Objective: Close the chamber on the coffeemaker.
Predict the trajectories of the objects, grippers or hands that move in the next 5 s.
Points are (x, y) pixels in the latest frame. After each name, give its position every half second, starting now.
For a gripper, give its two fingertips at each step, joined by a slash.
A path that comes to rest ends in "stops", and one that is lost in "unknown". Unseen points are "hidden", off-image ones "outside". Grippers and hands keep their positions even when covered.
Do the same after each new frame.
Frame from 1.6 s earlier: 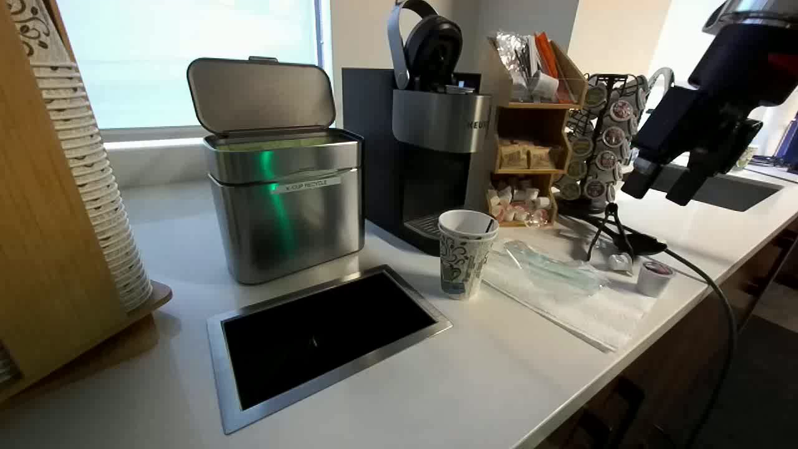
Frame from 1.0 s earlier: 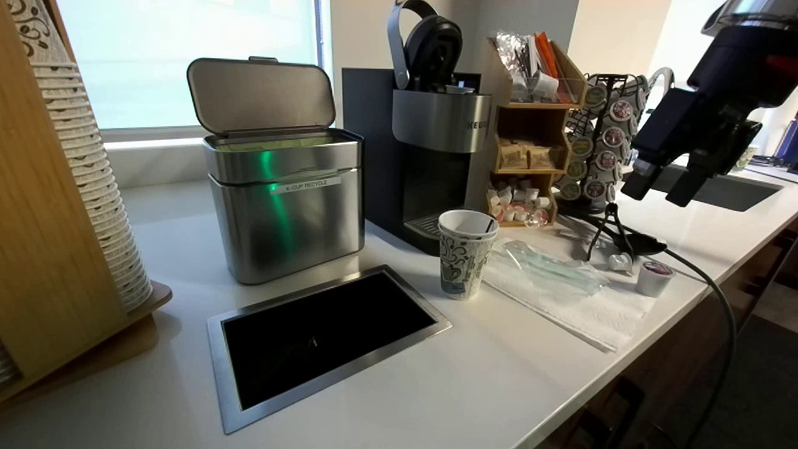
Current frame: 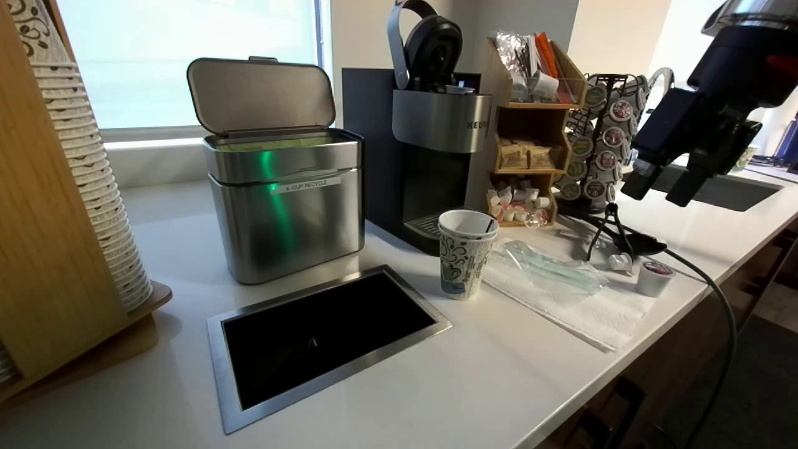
gripper: (672, 203)/(632, 198) (647, 139)/(598, 125) (640, 42)/(595, 33) (638, 36)/(594, 27) outside outside outside outside outside outside outside

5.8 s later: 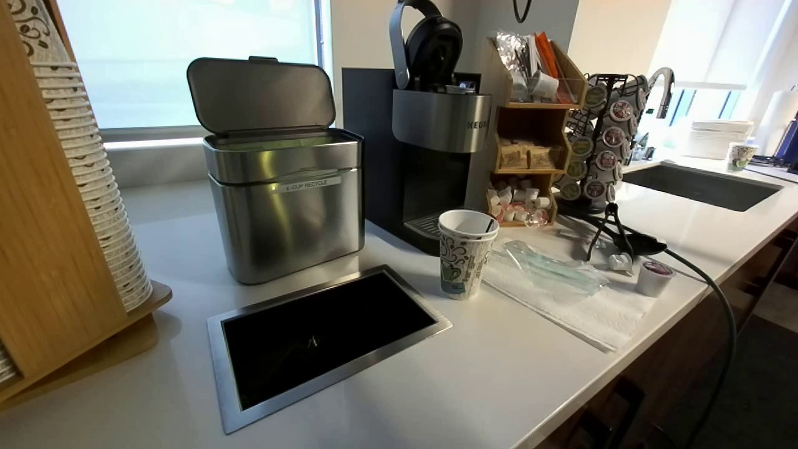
gripper: (413, 5)/outside (416, 3)/outside outside (427, 5)/outside (438, 9)/outside outside outside outside outside (423, 8)/outside (430, 21)/(396, 9)

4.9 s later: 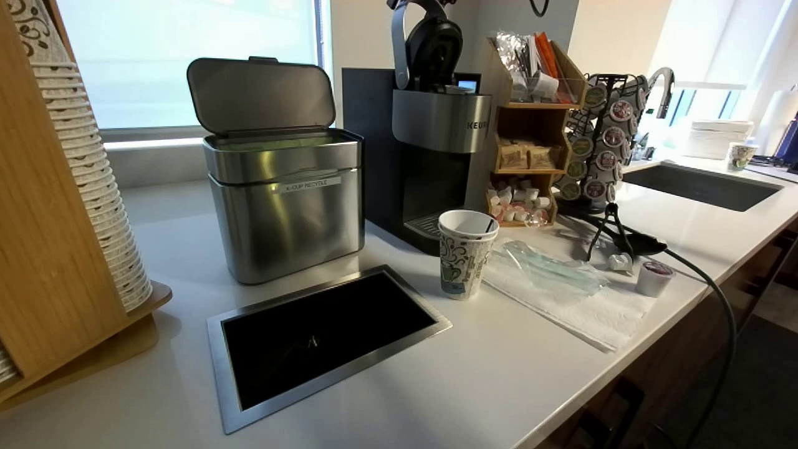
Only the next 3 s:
coffeemaker lid with silver handle: (429, 44) (443, 48) (447, 55) (449, 63) (447, 74) (446, 81) (446, 81)
gripper: (427, 21)/(392, 9) (460, 21)/(424, 7) (464, 31)/(427, 14) (473, 44)/(435, 27) (465, 63)/(427, 47) (450, 32)/(409, 20) (452, 14)/(411, 4)

